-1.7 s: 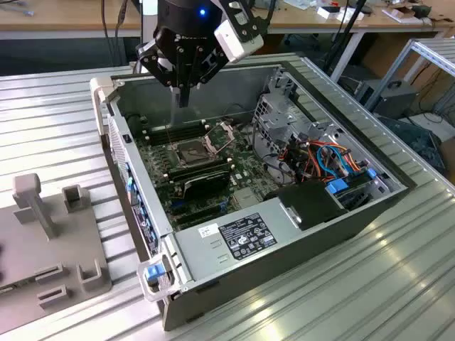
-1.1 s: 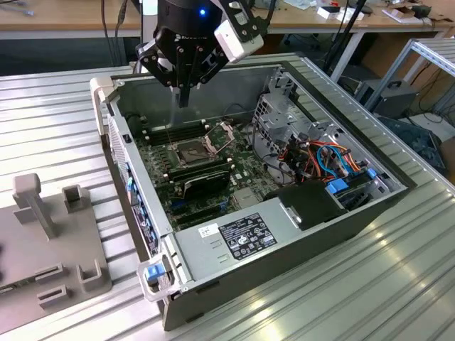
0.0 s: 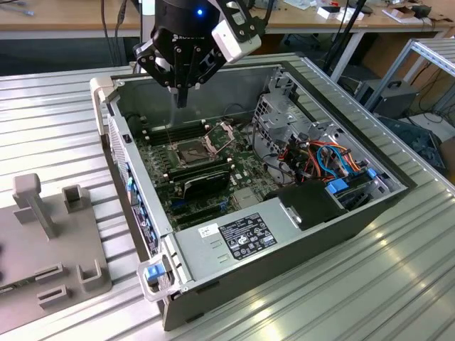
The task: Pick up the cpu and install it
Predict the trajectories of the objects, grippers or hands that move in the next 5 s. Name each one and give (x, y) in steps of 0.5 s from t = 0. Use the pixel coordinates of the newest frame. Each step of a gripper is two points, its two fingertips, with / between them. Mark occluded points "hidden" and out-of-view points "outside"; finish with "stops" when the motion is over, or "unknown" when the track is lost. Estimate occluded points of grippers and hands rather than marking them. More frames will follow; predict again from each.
gripper: (180, 104)/(179, 104) (180, 104)/(179, 104) (179, 104)/(179, 104) (179, 104)/(179, 104) (178, 104)/(178, 104) (175, 105)/(174, 105) (174, 105)/(174, 105) (173, 105)/(172, 105) stops

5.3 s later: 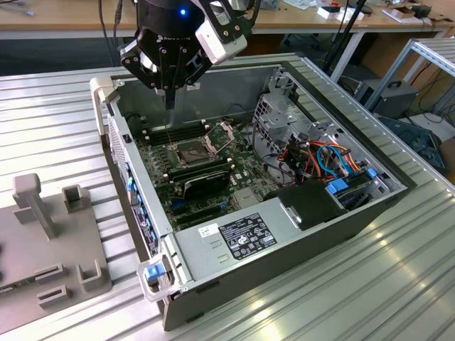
gripper: (168, 106)/(168, 106) (168, 106)/(167, 106) (167, 106)/(167, 106) (166, 106)/(166, 106) (165, 106)/(165, 106) (162, 107)/(162, 107) (159, 107)/(159, 107) (158, 108)/(157, 108) (157, 108)/(157, 108) stops

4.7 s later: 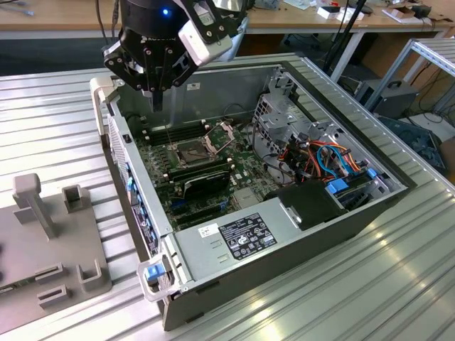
gripper: (156, 108)/(156, 108) (152, 109)/(152, 109) (149, 109)/(149, 109) (146, 110)/(146, 110) (146, 110)/(146, 110) (146, 110)/(146, 110) (143, 110)/(143, 110) (140, 111)/(140, 111) stops

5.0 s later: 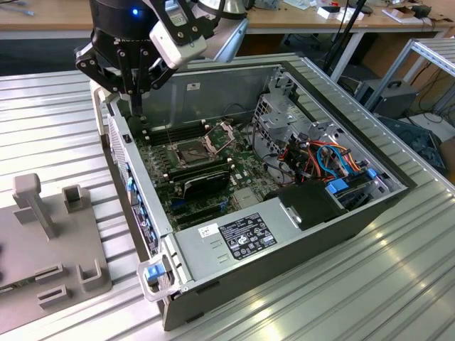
gripper: (137, 111)/(136, 111) (133, 112)/(132, 112) (129, 112)/(129, 112) (126, 113)/(125, 113) (122, 114)/(122, 114) (119, 114)/(118, 114) (115, 115)/(114, 115) (111, 115)/(111, 115) (107, 116)/(107, 116) (105, 117)/(104, 117) (102, 117)/(101, 117)

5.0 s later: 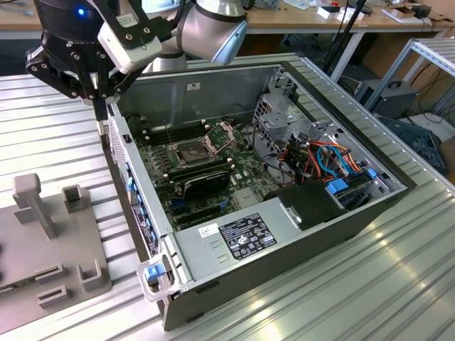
gripper: (102, 117)/(101, 117) (96, 118)/(95, 118) (91, 119)/(91, 119) (84, 120)/(83, 120) (76, 121)/(75, 121) (69, 123)/(68, 123) (61, 124)/(60, 124) (53, 125)/(52, 125) (44, 127)/(43, 127) (37, 128)/(37, 128) (30, 129)/(30, 129)

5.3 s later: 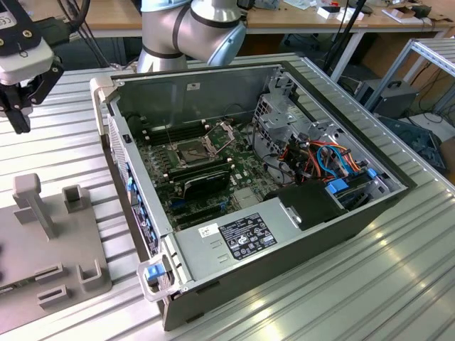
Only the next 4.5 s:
gripper: (25, 130)/(25, 130) (17, 131)/(16, 131) (6, 133)/(5, 133) outside outside outside outside outside outside outside

